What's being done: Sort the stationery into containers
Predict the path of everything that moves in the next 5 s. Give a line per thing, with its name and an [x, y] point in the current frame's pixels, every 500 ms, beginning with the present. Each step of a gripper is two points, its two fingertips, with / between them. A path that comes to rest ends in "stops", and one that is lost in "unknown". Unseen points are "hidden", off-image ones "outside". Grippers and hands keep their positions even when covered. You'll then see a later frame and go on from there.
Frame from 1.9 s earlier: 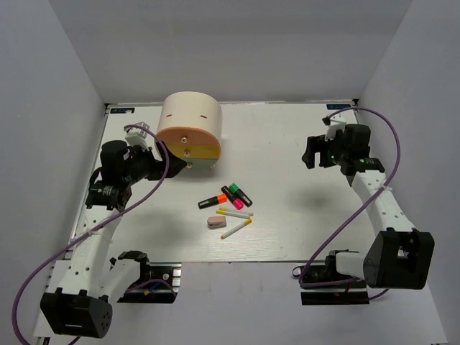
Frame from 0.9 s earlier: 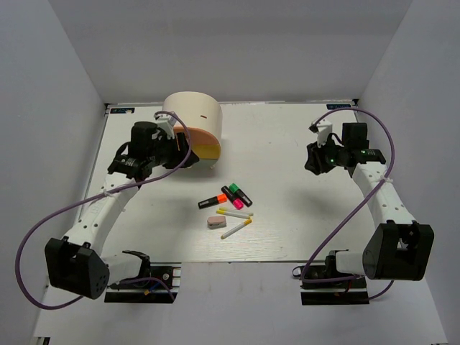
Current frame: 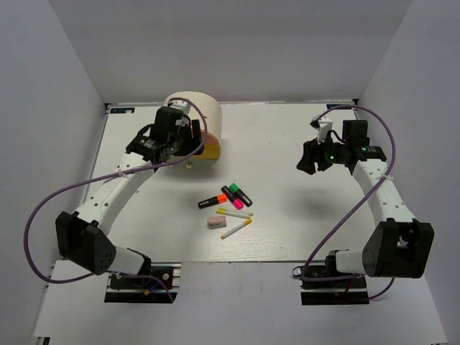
robot's left gripper: [185, 147]/[202, 146] [182, 146]/[198, 145] [181, 142]/[194, 143] [180, 141]/[191, 141] [181, 142]/[191, 142] [182, 141]/[188, 141] [181, 145]/[187, 145] [177, 154]/[186, 154] [171, 160]/[193, 160] [160, 180]/[183, 179] [159, 184]/[182, 182]
robot's right gripper: [297, 166]/[309, 160] [298, 166]/[309, 160] [298, 166]/[309, 160] [298, 166]/[309, 160] [298, 166]/[309, 160] [298, 166]/[309, 160] [298, 166]/[309, 160] [296, 167]/[307, 160] [271, 182]/[277, 174] [238, 193]/[246, 185] [234, 189]/[242, 182]

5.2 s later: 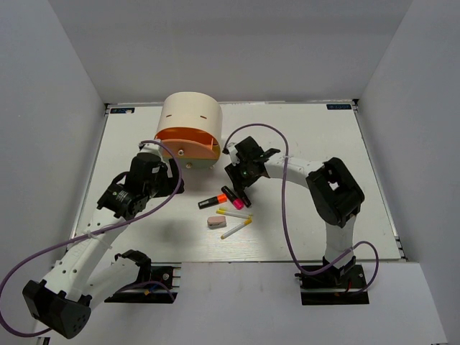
green-capped black highlighter: [241, 195] [250, 194] [250, 163] [214, 132] [193, 129] [188, 134] hidden hidden hidden hidden hidden
orange-capped black highlighter: [212, 201] [212, 201] [212, 201] [212, 201] [212, 201] [212, 201] [212, 201] [212, 201] [212, 201] [214, 202] [220, 195]
robot's left gripper: [159, 184]/[182, 182] [160, 187]/[183, 184] [166, 193]/[188, 191] [166, 195]/[187, 192] [166, 195]/[187, 192] [170, 196]/[191, 193] [179, 196]/[198, 197] [200, 201]/[214, 207] [205, 191]/[219, 201] [214, 195]/[221, 202] [220, 196]/[224, 200]
robot's right gripper: [236, 189]/[244, 184] [244, 193]/[249, 190] [241, 155]/[245, 150] [200, 115]/[202, 109] [183, 125]/[184, 119] [178, 132]/[179, 123] [180, 128]/[182, 122] [250, 120]/[252, 118] [266, 142]/[268, 140] [269, 147]/[271, 145] [271, 151]/[274, 149]

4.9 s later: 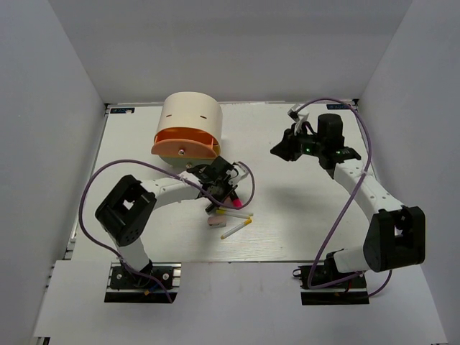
orange-capped black highlighter: [218, 203] [228, 153] [209, 118] hidden hidden hidden hidden hidden hidden hidden hidden
pink-capped black highlighter: [234, 196] [234, 196] [234, 196] [234, 196] [234, 196] [234, 196] [234, 196] [234, 196] [234, 196] [235, 196] [238, 175]
robot's left gripper: [219, 198]/[223, 202] [234, 152]/[239, 156] [210, 111]/[217, 112] [179, 114]/[186, 112] [175, 122]/[181, 119] [172, 129]/[185, 121] [168, 124]/[191, 112] [143, 143]/[165, 132] [142, 186]/[162, 173] [142, 189]/[162, 176] [149, 196]/[169, 184]
robot's right gripper: [271, 150]/[273, 148] [272, 151]/[275, 149] [273, 153]/[275, 152] [273, 153]/[276, 151] [274, 154]/[277, 152] [276, 153]/[278, 151] [272, 156]/[276, 153] [243, 177]/[250, 169] [230, 200]/[240, 192] [232, 196]/[237, 193] [248, 183]/[253, 180]

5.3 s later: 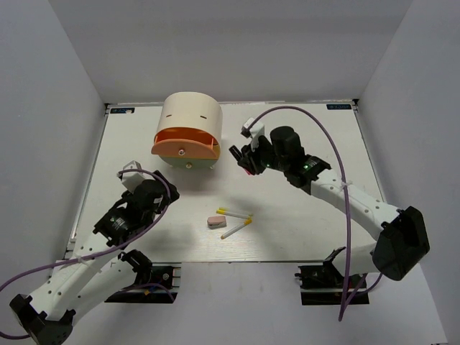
pink-capped black highlighter: [241, 160] [211, 130] [193, 121] [188, 133] [193, 138] [197, 141] [197, 139] [198, 136] [198, 134] hidden hidden
robot's left gripper: [154, 199]/[173, 187] [156, 199]/[174, 187] [159, 199]/[177, 187] [161, 197]/[179, 185] [174, 185]/[179, 182] [175, 170]/[190, 162] [178, 155]/[194, 147] [172, 155]/[188, 147] [170, 150]/[186, 142] stops
robot's right gripper: [239, 162]/[243, 157] [205, 123]/[209, 117] [185, 129]/[187, 123] [182, 133]/[184, 123] [186, 125]/[186, 125] [238, 130]/[240, 128] [256, 145]/[259, 143] [261, 146]/[264, 144] [264, 147]/[267, 144] [266, 149]/[269, 146] [267, 150]/[269, 148]

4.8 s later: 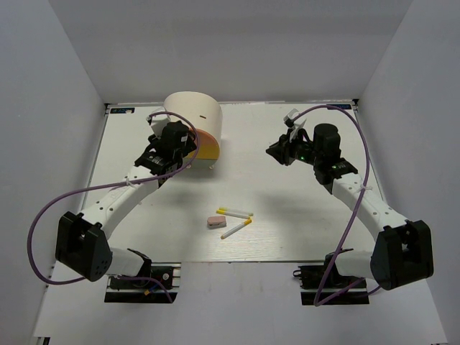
robot's left gripper: [171, 147]/[187, 140] [172, 148]/[188, 141] [171, 156]/[188, 151] [178, 155]/[194, 152] [177, 150]/[192, 149] [179, 151]/[192, 151] [182, 152]/[190, 152] [184, 152]/[189, 151] [184, 153]/[190, 153] [183, 160]/[188, 160] [183, 164]/[188, 164]
robot's right gripper: [267, 149]/[269, 147] [267, 150]/[269, 148] [266, 152]/[269, 150] [267, 153]/[269, 151] [268, 154]/[270, 151] [268, 154]/[270, 151] [268, 154]/[271, 151] [269, 153]/[271, 151] [269, 154]/[271, 151] [268, 155]/[271, 153] [263, 163]/[269, 154]

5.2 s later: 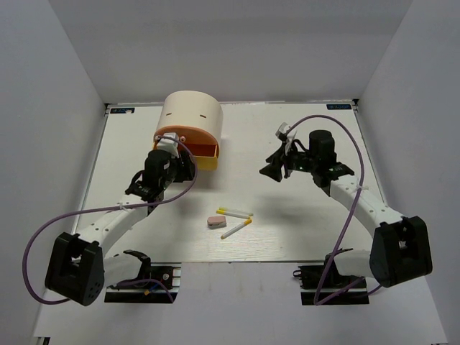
white pen with pale yellow cap: [236, 211] [236, 211] [236, 211] [236, 211] [235, 209] [235, 201] [227, 177] [200, 143] [196, 147] [197, 149] hidden
robot's left gripper: [181, 165]/[195, 166] [174, 169]/[192, 170] [163, 189]/[182, 187] [162, 193]/[181, 190] [163, 193]/[181, 190] [162, 195]/[181, 192] [162, 195]/[181, 191] [162, 194]/[180, 191] [163, 194]/[181, 191] [170, 193]/[187, 191] [180, 192]/[196, 193]
robot's right gripper: [259, 170]/[266, 160] [245, 200]/[246, 189] [238, 211]/[238, 210] [236, 211]/[236, 209] [235, 209]/[235, 204] [235, 203]/[236, 201] [222, 167]/[223, 165] [199, 143]/[199, 141] [194, 147]/[195, 145] [196, 152]/[197, 149] [199, 154]/[199, 151]

